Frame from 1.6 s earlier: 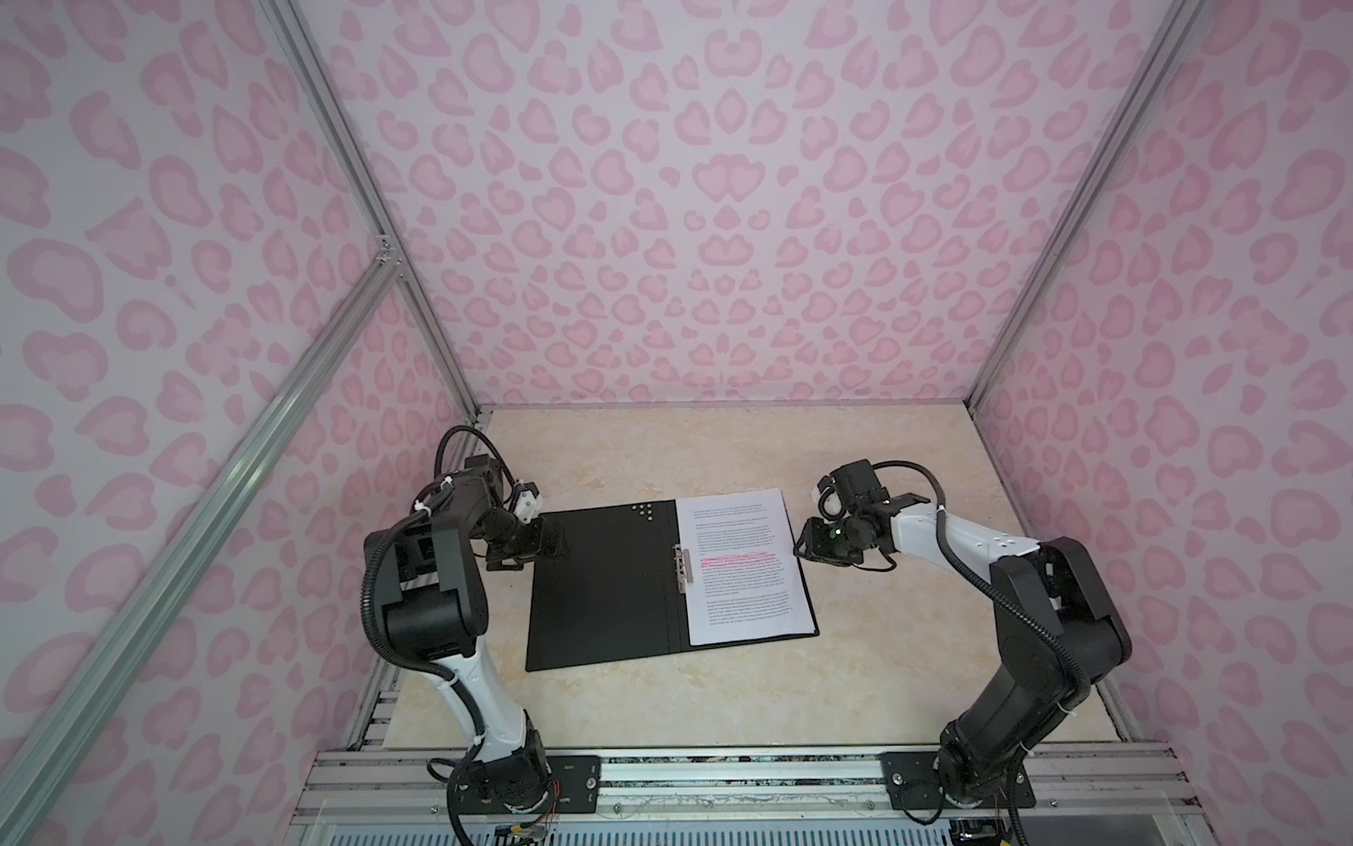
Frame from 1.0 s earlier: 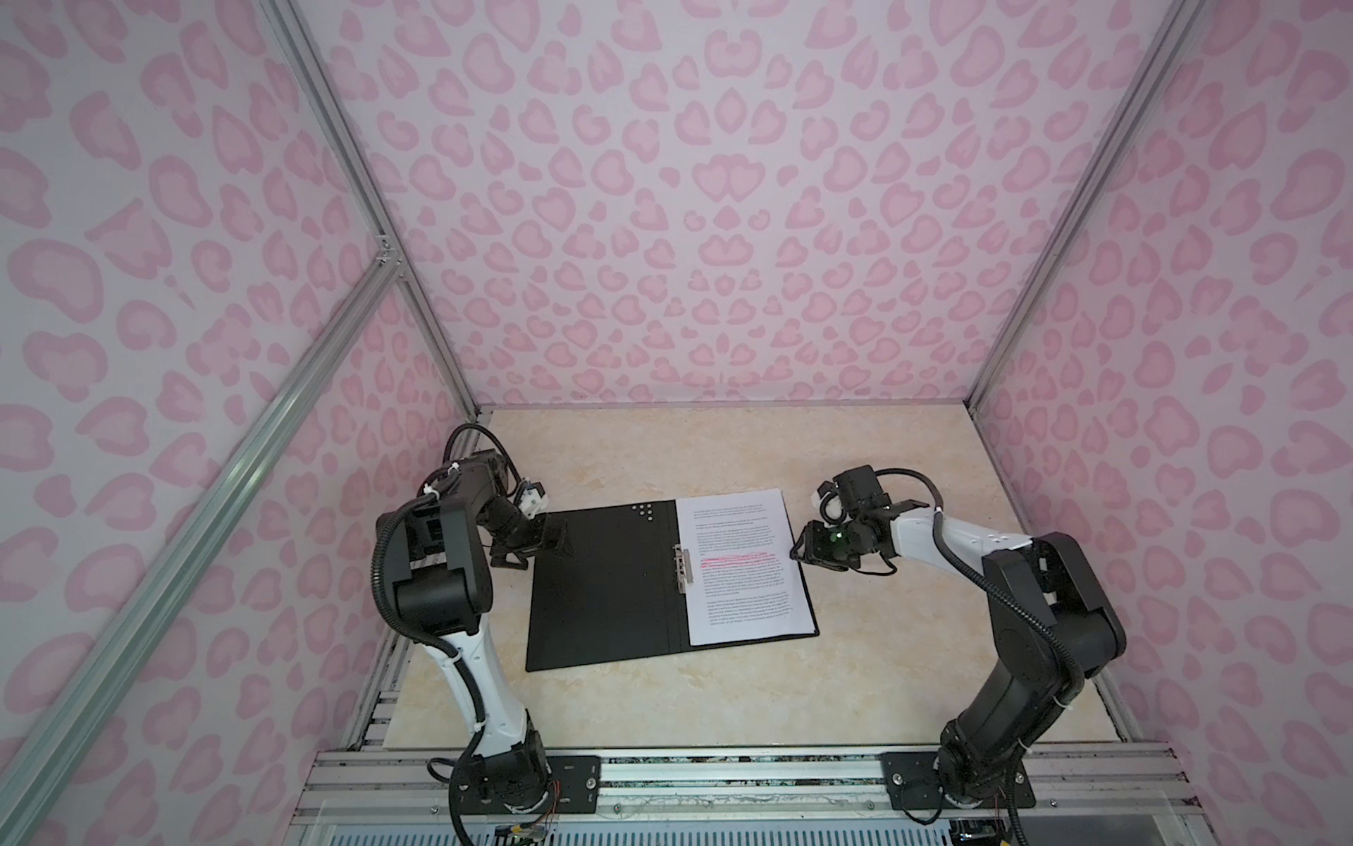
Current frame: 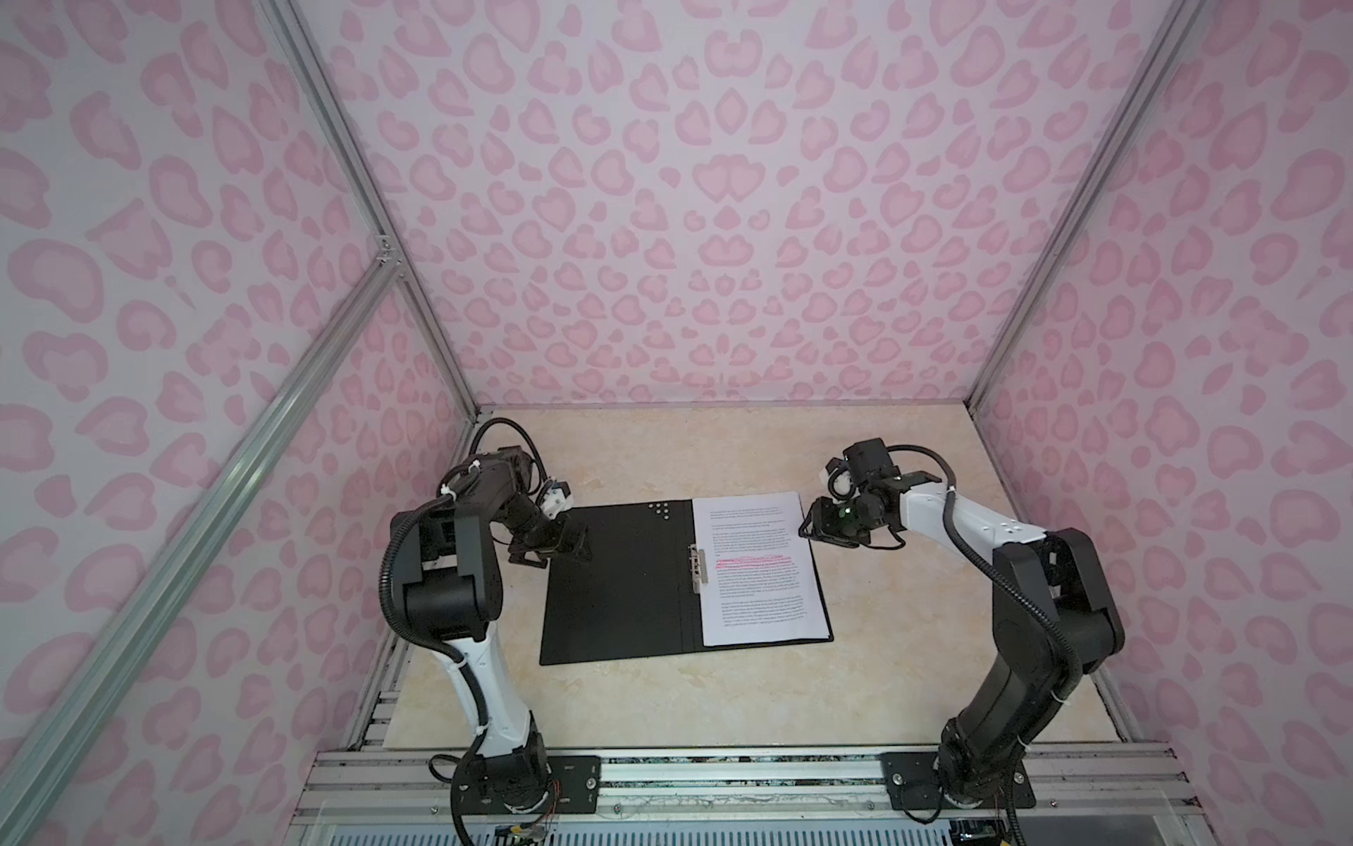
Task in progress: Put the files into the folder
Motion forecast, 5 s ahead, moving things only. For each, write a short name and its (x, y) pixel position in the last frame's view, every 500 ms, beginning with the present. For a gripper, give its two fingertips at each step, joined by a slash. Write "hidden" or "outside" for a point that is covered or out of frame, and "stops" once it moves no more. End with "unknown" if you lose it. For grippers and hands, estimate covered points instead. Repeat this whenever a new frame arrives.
robot's left gripper: (547, 565)/(589, 561) (545, 580)/(588, 575) (546, 578)/(590, 573) (548, 578)/(591, 572) (551, 577)/(593, 571) (553, 561)/(595, 558) (554, 561)/(597, 559) (556, 558)/(598, 556) (564, 561)/(604, 556) (587, 516)/(627, 520) (619, 499)/(656, 505)
robot's right gripper: (799, 533)/(816, 537) (801, 553)/(819, 558) (805, 559)/(823, 564) (800, 561)/(817, 566) (799, 563)/(816, 568) (800, 564)/(817, 569) (800, 564)/(817, 569) (801, 565)/(819, 570) (816, 538)/(837, 542) (741, 622)/(767, 631) (711, 663)/(731, 679)

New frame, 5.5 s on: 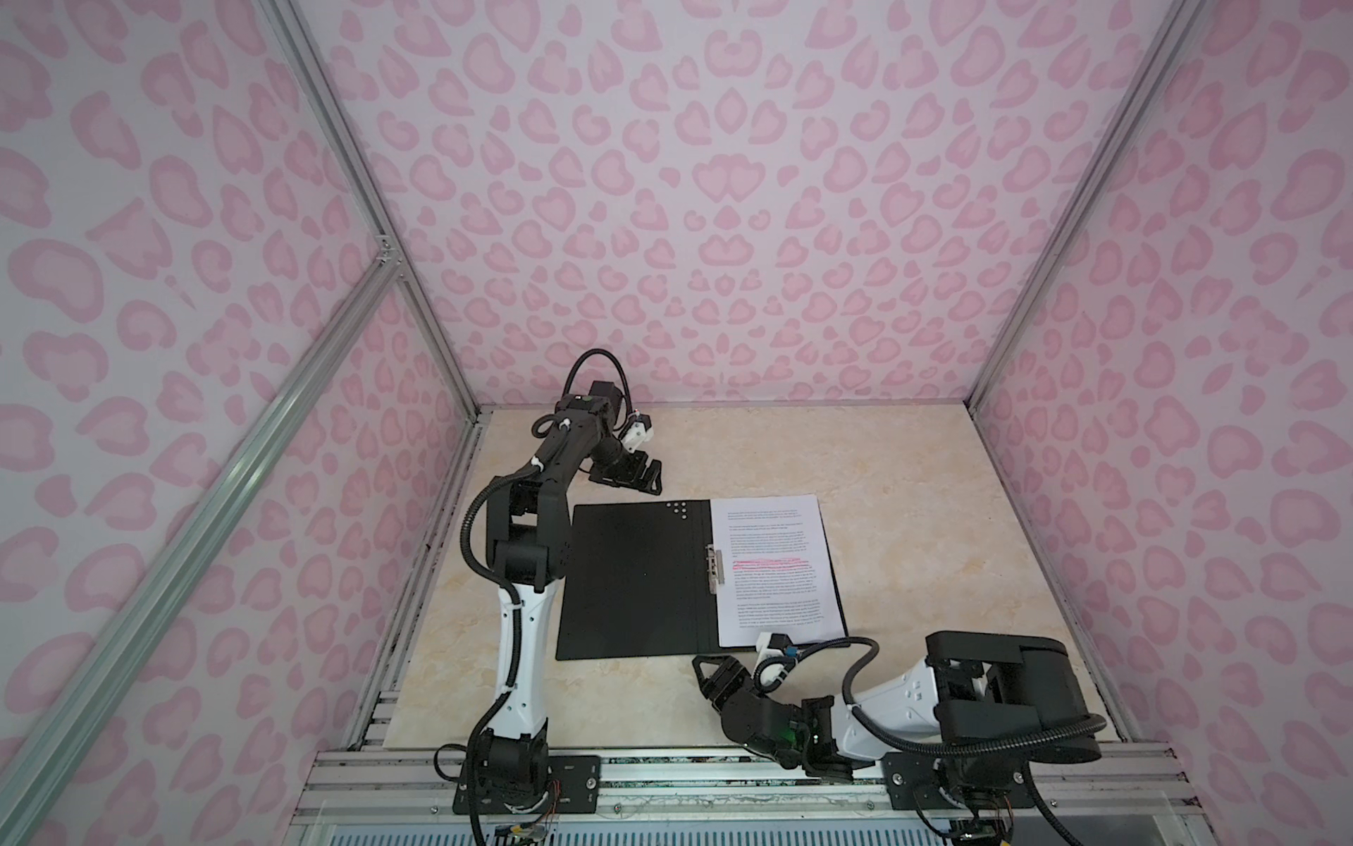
robot's left gripper: (623, 484)/(660, 492) (628, 501)/(665, 508) (628, 501)/(664, 509) (636, 494)/(672, 502) (644, 500)/(678, 509) (646, 506)/(677, 516) (654, 517)/(683, 523) (616, 486)/(651, 491) (585, 546)/(615, 525) (560, 573)/(590, 542) (548, 588)/(582, 557)
robot's right gripper: (696, 659)/(711, 679) (706, 649)/(716, 672) (712, 632)/(720, 657) (705, 635)/(711, 659) (704, 630)/(711, 656) (704, 626)/(710, 651) (705, 624)/(711, 645) (707, 633)/(709, 642) (708, 634)/(709, 636) (704, 614)/(705, 616) (703, 601)/(704, 602)

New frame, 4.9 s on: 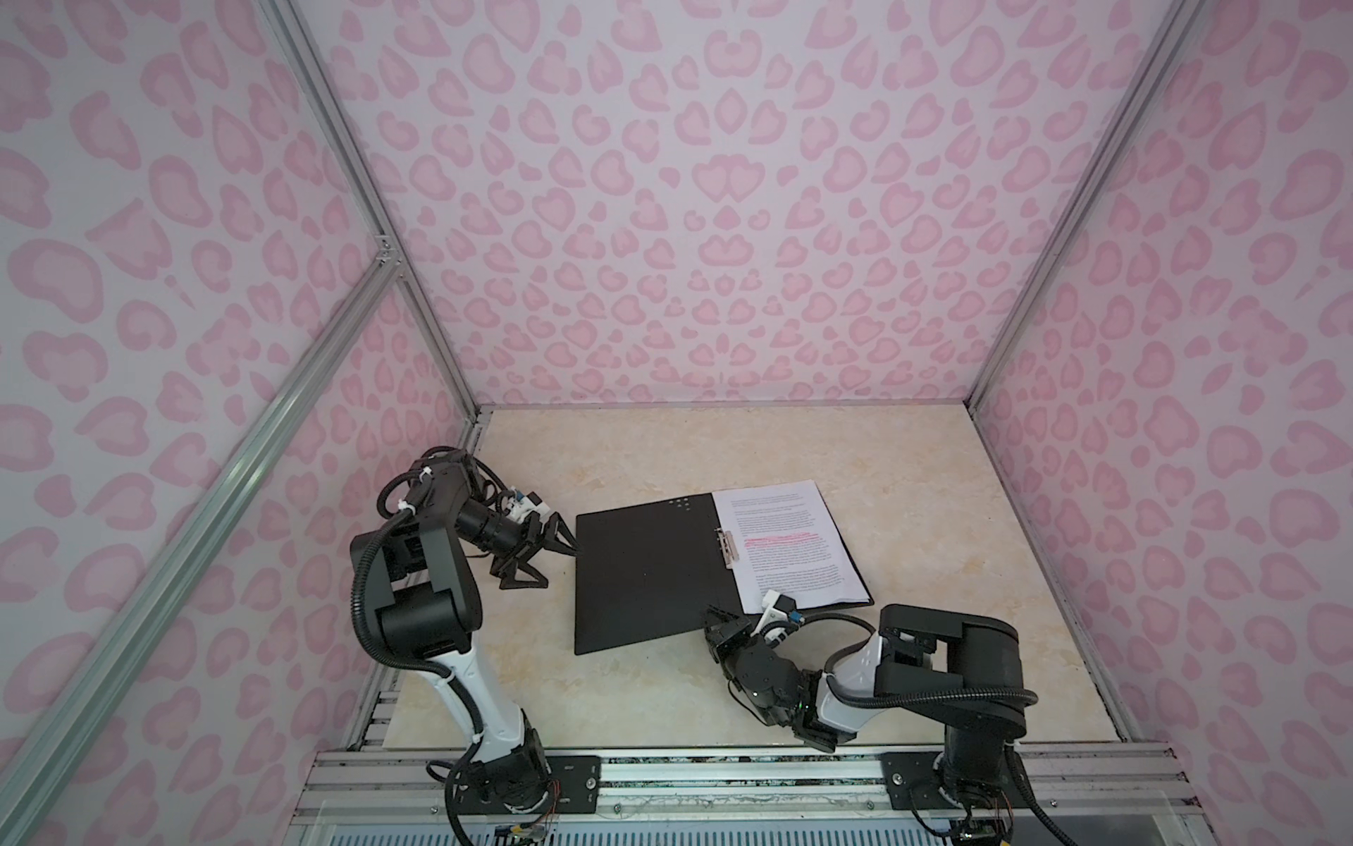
blue folder with black interior: (708, 563) (706, 557) (704, 551) (702, 546) (695, 544) (671, 541) (646, 546) (642, 548) (651, 549) (673, 548) (689, 550)
printed paper sheets with pink highlight: (784, 546) (782, 543) (780, 540) (778, 539) (769, 547) (736, 548) (710, 557) stops
robot's left gripper: (548, 585)/(582, 554) (551, 592)/(586, 559) (572, 576)/(599, 551) (588, 561)/(594, 555) (593, 544)/(594, 542) (571, 526)/(572, 524) (551, 526)/(553, 525) (551, 528)/(559, 525) (560, 524)/(588, 515) (614, 514)/(645, 508) (674, 495)/(698, 491)
robot's right gripper: (705, 604)/(705, 605) (701, 595)/(701, 596) (697, 591)/(697, 592) (692, 592)/(693, 598) (682, 604)/(687, 621) (664, 629)/(676, 647) (686, 582)/(710, 592) (733, 552)/(755, 562) (719, 552)/(738, 562) (720, 537)/(738, 547) (738, 534)/(751, 547)

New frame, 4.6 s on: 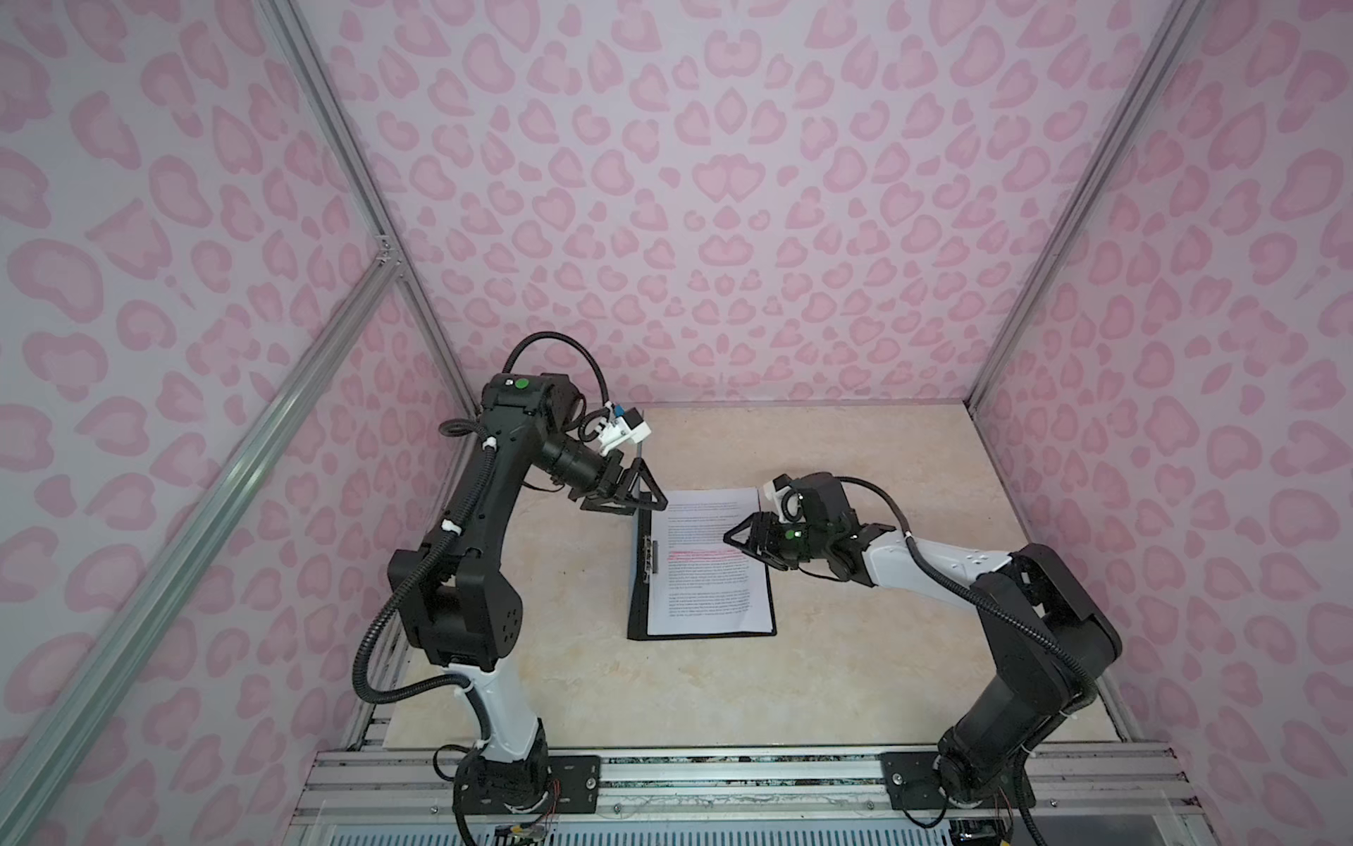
blue folder with black interior: (679, 548) (692, 551) (700, 553) stops
robot's left gripper: (635, 512)/(665, 506) (674, 492)/(699, 490) (645, 501)/(669, 496) (622, 522)/(650, 522) (614, 536)/(643, 536) (611, 532)/(642, 530) (590, 522)/(629, 526) (521, 516)/(571, 512) stops
robot's right gripper: (725, 537)/(742, 548) (741, 532)/(754, 545) (748, 530)/(761, 542) (758, 543)/(772, 555) (764, 555)/(779, 566) (769, 559)/(787, 569) (775, 543)/(796, 551) (792, 506)/(834, 505) (859, 508)/(912, 509) (902, 533)/(956, 542) (902, 519)/(954, 527)

